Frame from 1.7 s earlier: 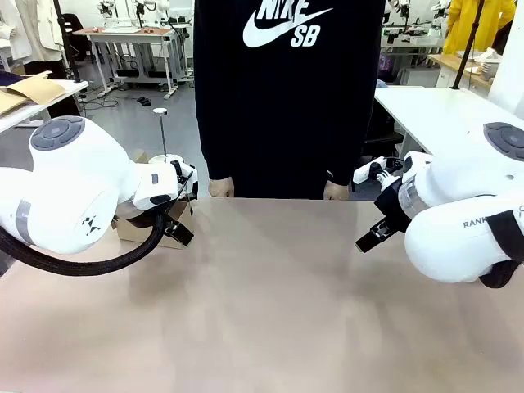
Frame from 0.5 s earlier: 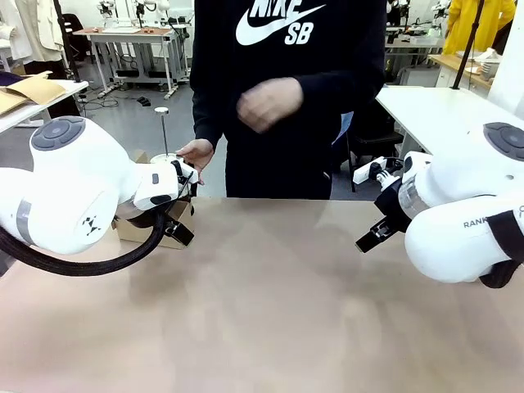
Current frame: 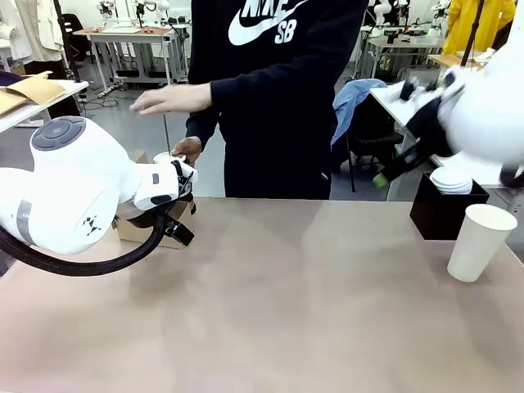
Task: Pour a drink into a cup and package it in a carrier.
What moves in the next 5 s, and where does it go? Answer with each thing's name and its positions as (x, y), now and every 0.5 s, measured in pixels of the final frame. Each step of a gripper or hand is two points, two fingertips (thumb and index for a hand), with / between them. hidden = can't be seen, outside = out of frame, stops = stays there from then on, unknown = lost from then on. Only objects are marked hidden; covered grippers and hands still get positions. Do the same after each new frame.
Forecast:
glass French press: (174, 180) (174, 181) (174, 181) (174, 182) (174, 182) (174, 182) (174, 182) (174, 182) (174, 182) (181, 167) (184, 121)
white paper cup: (479, 242) (479, 242) (479, 242) (479, 242) (479, 242) (479, 242) (479, 242) (478, 241) (472, 239) (468, 239) (467, 240)
hand on the left: (172, 152)/(180, 163) (172, 152)/(180, 163) (171, 152)/(180, 163) (171, 152)/(179, 163) (171, 152)/(179, 163) (172, 153)/(180, 163) (172, 154)/(181, 164) (174, 156)/(183, 165) (174, 156)/(183, 165) (178, 140)/(186, 151) (180, 94)/(187, 106)
hand on the right: (141, 112)/(130, 107) (144, 120)/(131, 120) (148, 128)/(132, 132) (151, 136)/(133, 144) (153, 123)/(134, 147) (153, 123)/(136, 148) (153, 126)/(138, 149) (155, 137)/(145, 154) (154, 141)/(146, 155) (163, 130)/(152, 140) (172, 84)/(160, 83)
robot's right gripper: (405, 161)/(378, 176) (485, 133)/(479, 150) outside outside outside (522, 218)/outside (502, 222)/(511, 244) (487, 228)/(497, 249) (473, 229)/(482, 251) (453, 228)/(464, 250) (445, 233)/(456, 251)

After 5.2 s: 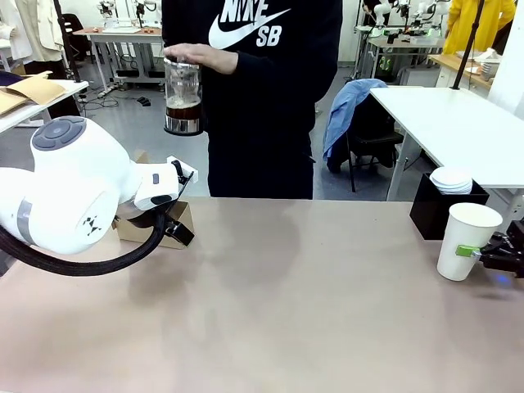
glass French press: (183, 97) (182, 103) (183, 109) (204, 102) (235, 102) (273, 109) (293, 116) (298, 118) (301, 118) (303, 118) (306, 118)
white paper cup: (468, 240) (462, 221) (449, 199) (374, 141) (342, 151) (327, 162) (328, 164) stops
hand on the left: (179, 70)/(187, 81) (178, 76)/(187, 87) (178, 81)/(187, 93) (199, 72)/(201, 85) (226, 70)/(225, 85) (263, 80)/(260, 93) (294, 88)/(287, 98) (305, 87)/(298, 99) (312, 84)/(306, 99) (319, 81)/(314, 99) (325, 81)/(320, 99)
hand on the right: (175, 57)/(163, 52) (174, 62)/(162, 58) (174, 66)/(162, 64) (202, 60)/(191, 56) (234, 52)/(232, 56) (270, 56)/(281, 68) (296, 70)/(315, 86) (306, 76)/(326, 96) (312, 81)/(333, 103) (318, 85)/(339, 111) (321, 87)/(342, 115)
robot's right gripper: (445, 234)/(456, 251) (445, 228)/(453, 245) (433, 182)/(430, 194) (366, 133)/(354, 140) (333, 143)/(320, 150) (320, 159)/(308, 166) stops

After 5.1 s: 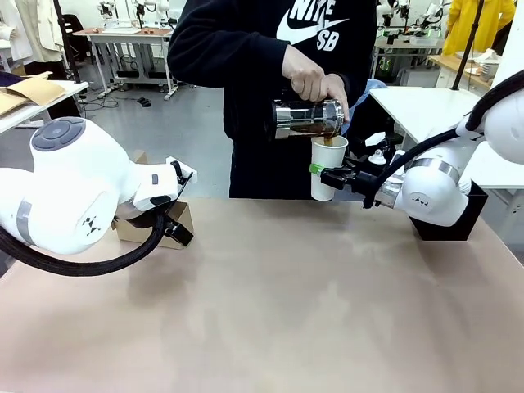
glass French press: (307, 118) (300, 124) (294, 135) (222, 156) (166, 182) stops
white plastic lid: (450, 176) (450, 176) (450, 176) (450, 176) (450, 176) (450, 176) (450, 176) (450, 176) (450, 176) (450, 155) (401, 126)
hand on the left: (327, 81)/(322, 99) (310, 93)/(304, 104) (283, 104)/(278, 119) (217, 120)/(209, 133) (168, 151)/(174, 162) (166, 156)/(173, 166) (202, 194)/(196, 201) (225, 198)/(220, 207) (250, 192)/(248, 202) (281, 178)/(286, 192) (300, 168)/(306, 193)
hand on the right: (322, 87)/(342, 115) (309, 82)/(332, 106) (284, 84)/(299, 102) (220, 100)/(211, 117) (168, 128)/(147, 145) (162, 136)/(141, 147) (260, 148)/(264, 160) outside (453, 169)/(472, 181) (444, 151)/(460, 165) (390, 121)/(408, 134)

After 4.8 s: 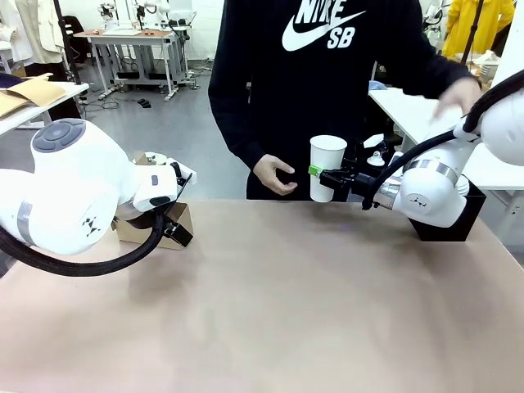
glass French press: (164, 185) (164, 185) (164, 185) (164, 185) (164, 185) (164, 185) (164, 185) (164, 185) (170, 178) (178, 170) (246, 160)
white paper cup: (326, 167) (326, 167) (326, 168) (326, 170) (328, 169) (328, 167) (327, 167) (327, 167) (331, 133) (335, 91) (346, 89)
white plastic lid: (449, 123) (330, 132) (329, 139) (329, 145) (331, 144) (331, 142) (331, 142) (331, 142) (334, 101) (339, 49) (350, 42)
hand on the left: (294, 171)/(296, 185) (309, 163)/(320, 205) (311, 162)/(320, 202) (312, 162)/(320, 202) (313, 162)/(321, 203) (261, 181)/(261, 202) (198, 189)/(191, 197) (163, 157)/(170, 168) (165, 143)/(175, 154) (177, 135)/(184, 147) (235, 131)/(235, 147)
hand on the right: (435, 115)/(457, 127) (323, 129)/(336, 145) (313, 131)/(320, 146) (310, 136)/(314, 149) (314, 127)/(321, 142) (331, 157)/(338, 171) (322, 185)/(327, 196) (313, 188)/(319, 198) (316, 191)/(323, 199) (321, 195)/(327, 199) (313, 174)/(314, 179)
robot's right gripper: (322, 160)/(310, 167) (322, 160)/(310, 167) (322, 160)/(310, 167) (323, 160)/(310, 167) (323, 162)/(311, 169) (322, 161)/(310, 168) (322, 161)/(310, 168) (322, 161)/(310, 168) (327, 136)/(314, 142) (327, 83)/(314, 91) (331, 79)/(323, 89)

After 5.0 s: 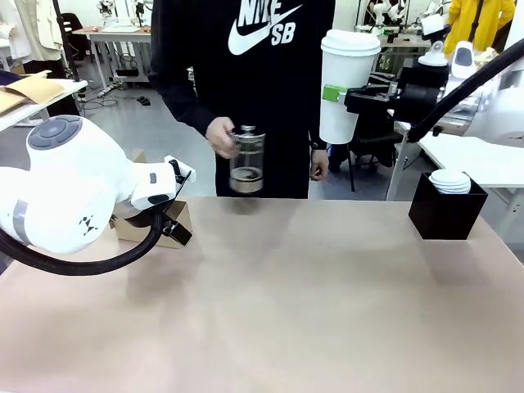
glass French press: (246, 160) (319, 129) (362, 110) hidden hidden hidden hidden hidden hidden hidden hidden
hand on the left: (235, 131)/(235, 147) (298, 105)/(299, 120) (336, 90)/(337, 104) outside outside outside outside outside outside outside (380, 131)/(387, 133)
hand on the right: (313, 174)/(314, 179) (313, 153)/(316, 158) (313, 141)/(317, 145) outside outside outside outside outside outside outside outside
robot's left gripper: (189, 244)/(163, 225) (189, 244)/(163, 225) (189, 244)/(163, 225) (183, 228)/(155, 211) (163, 176)/(126, 163) (157, 158)/(120, 150) (164, 164)/(129, 158) (165, 163)/(130, 158) (160, 170)/(135, 166) (150, 172)/(143, 171) (145, 171)/(144, 171)

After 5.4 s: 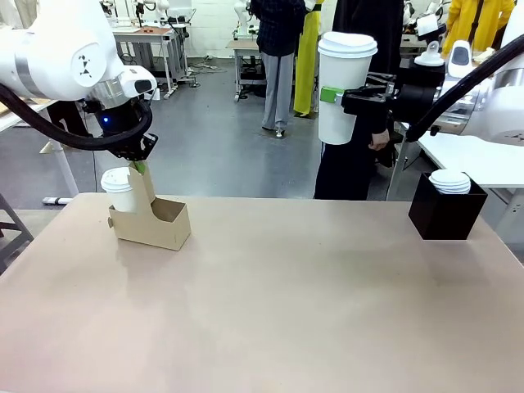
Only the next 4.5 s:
white paper cup: (343, 91) (343, 91) (343, 91) (343, 91) (343, 91) (343, 91) (343, 91) (343, 91) (342, 93) (329, 133)
white plastic lid: (348, 44) (348, 44) (348, 44) (348, 44) (348, 44) (348, 44) (348, 44) (348, 44) (347, 47) (334, 90)
brown cardboard cup carrier: (149, 212) (156, 202) (199, 233) (242, 263) (261, 276) (264, 277) stops
white lidded paper cup: (127, 201) (128, 188) (170, 220) (212, 252) (231, 265) (236, 267) stops
hand on the left: (369, 147)/(376, 150) (368, 148)/(374, 152) (367, 148)/(373, 152) (366, 148)/(372, 151) (366, 147)/(371, 151) (365, 147)/(371, 151) (359, 144)/(360, 149) (339, 140)/(334, 146) (300, 142)/(296, 147) (264, 142)/(261, 147)
robot's left gripper: (145, 171)/(144, 171) (148, 155)/(147, 155) (193, 157)/(192, 157) (242, 217)/(241, 217) (267, 239)/(266, 239) (272, 237)/(270, 237) (285, 234)/(257, 235) (286, 218)/(255, 219) (270, 167)/(217, 169) (187, 167)/(154, 155)
robot's right gripper: (330, 81)/(321, 91) (330, 80)/(321, 90) (330, 80)/(321, 90) (330, 80)/(321, 90) (330, 80)/(321, 90) (331, 80)/(321, 90) (331, 80)/(321, 90) (331, 80)/(321, 90) (331, 80)/(322, 90) (312, 115)/(311, 129)

